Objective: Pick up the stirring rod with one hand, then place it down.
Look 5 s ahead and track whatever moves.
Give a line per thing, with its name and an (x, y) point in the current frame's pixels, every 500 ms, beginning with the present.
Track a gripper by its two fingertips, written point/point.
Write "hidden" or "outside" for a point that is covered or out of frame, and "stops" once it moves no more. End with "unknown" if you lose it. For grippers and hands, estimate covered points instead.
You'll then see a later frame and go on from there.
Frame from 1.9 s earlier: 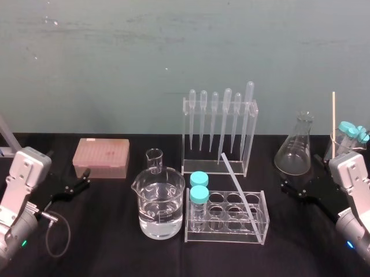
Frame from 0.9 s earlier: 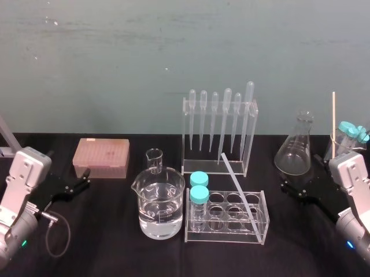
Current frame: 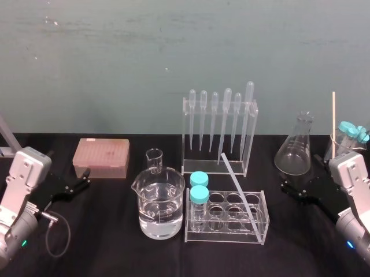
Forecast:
translucent white stirring rod: (242, 197) (242, 197) (242, 197) (242, 197) (242, 197) (242, 197) (242, 197) (242, 197) (242, 196) (246, 151) (254, 130)
robot's right gripper: (281, 173)/(312, 157) (282, 170)/(314, 154) (258, 140)/(292, 117) (214, 165)/(237, 141) (210, 176)/(230, 159) (210, 177)/(230, 160) (213, 174)/(227, 162) (219, 170)/(224, 166) (222, 170)/(223, 168) (231, 121)/(233, 119) (248, 100)/(250, 98)

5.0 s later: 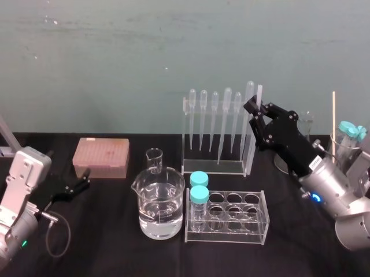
translucent white stirring rod: (254, 130) (255, 140) (255, 141) (255, 140) (255, 140) (255, 140) (255, 140) (255, 140) (255, 140) (255, 146) (254, 155)
robot's right gripper: (248, 100)/(250, 98) (248, 112)/(251, 110) (248, 111)/(251, 109) (248, 110)/(251, 108) (248, 110)/(251, 108) (248, 110)/(251, 108) (248, 110)/(251, 108) (248, 110)/(251, 108) (248, 110)/(251, 108) (249, 112)/(252, 110) (240, 126)/(243, 124)

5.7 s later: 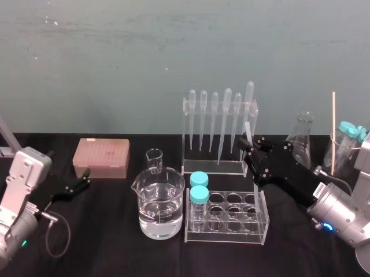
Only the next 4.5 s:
translucent white stirring rod: (253, 168) (253, 170) (247, 180) (244, 189) (244, 192) (243, 195) stops
robot's right gripper: (239, 138)/(241, 136) (239, 140)/(241, 138) (233, 152)/(235, 150) (226, 162)/(228, 160) (224, 164)/(226, 162) (221, 165)/(227, 158) (215, 170)/(230, 152) (239, 121)/(266, 102) (278, 148)/(306, 143) (277, 149)/(305, 144)

